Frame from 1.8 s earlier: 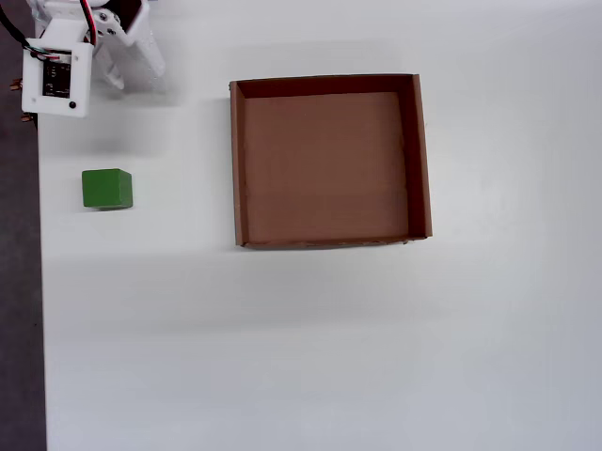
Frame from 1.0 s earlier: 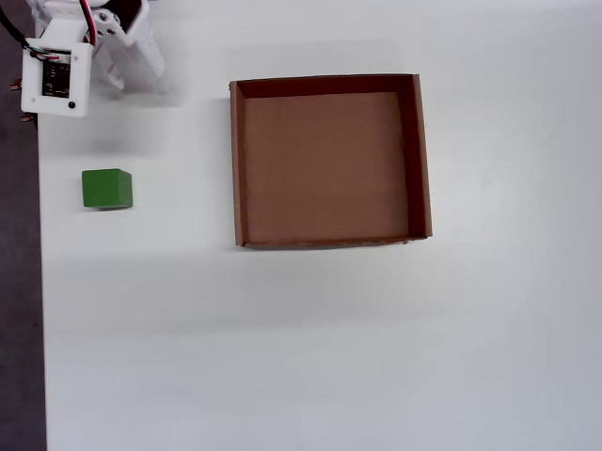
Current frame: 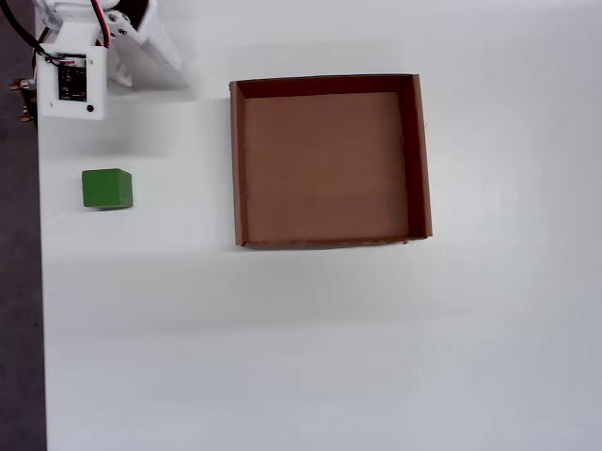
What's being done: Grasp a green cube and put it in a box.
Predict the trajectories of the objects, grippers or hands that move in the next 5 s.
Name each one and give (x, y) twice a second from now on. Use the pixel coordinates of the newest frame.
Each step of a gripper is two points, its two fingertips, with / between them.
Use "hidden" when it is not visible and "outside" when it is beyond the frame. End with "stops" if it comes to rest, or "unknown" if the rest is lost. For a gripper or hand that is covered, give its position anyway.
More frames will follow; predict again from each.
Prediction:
green cube: (107, 189) (107, 189) (107, 189) (107, 189) (107, 189) (107, 189) (107, 189) (107, 189) (107, 189) (106, 193) (111, 203)
white robot gripper: (130, 86)/(181, 67) (102, 100)/(168, 89) (78, 118)/(154, 115) (69, 153)/(145, 154) (75, 175)/(148, 175) (83, 188)/(154, 187) (87, 189)/(150, 187) (87, 189)/(138, 188) (89, 188)/(134, 188) (88, 190)/(133, 192) (92, 198)/(139, 200)

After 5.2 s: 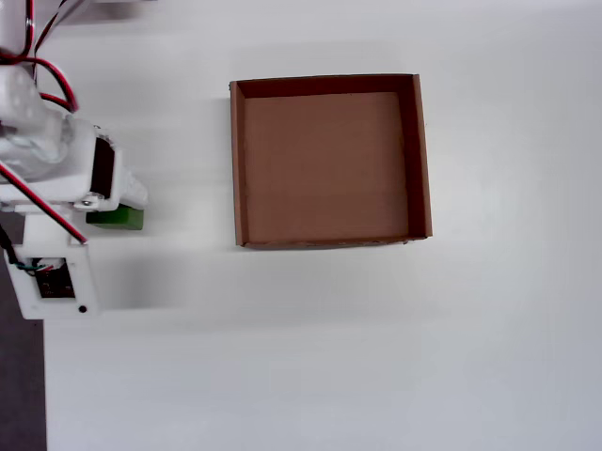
green cube: (116, 208) (188, 201) (257, 183) (303, 160) (313, 160) (309, 164) (307, 166) (307, 166) hidden (307, 166) (307, 166)
white robot gripper: (95, 202)/(144, 203) (166, 200)/(216, 191) (234, 186)/(284, 171) (282, 164)/(327, 150) (293, 165)/(333, 151) (289, 169)/(329, 156) (286, 170)/(328, 157) (282, 175)/(343, 154) (265, 194)/(341, 174) (208, 186)/(300, 175) (160, 157)/(229, 149)

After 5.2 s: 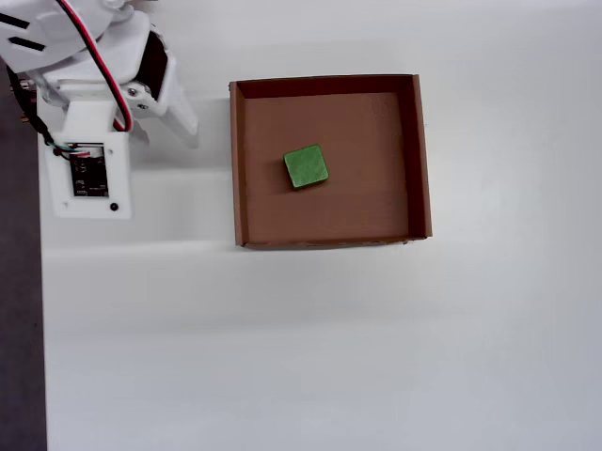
white robot gripper: (146, 142)/(196, 133) (136, 117)/(176, 108) (137, 106)/(172, 96) (139, 92)/(172, 82) (136, 85)/(169, 72) (136, 85)/(172, 70) stops

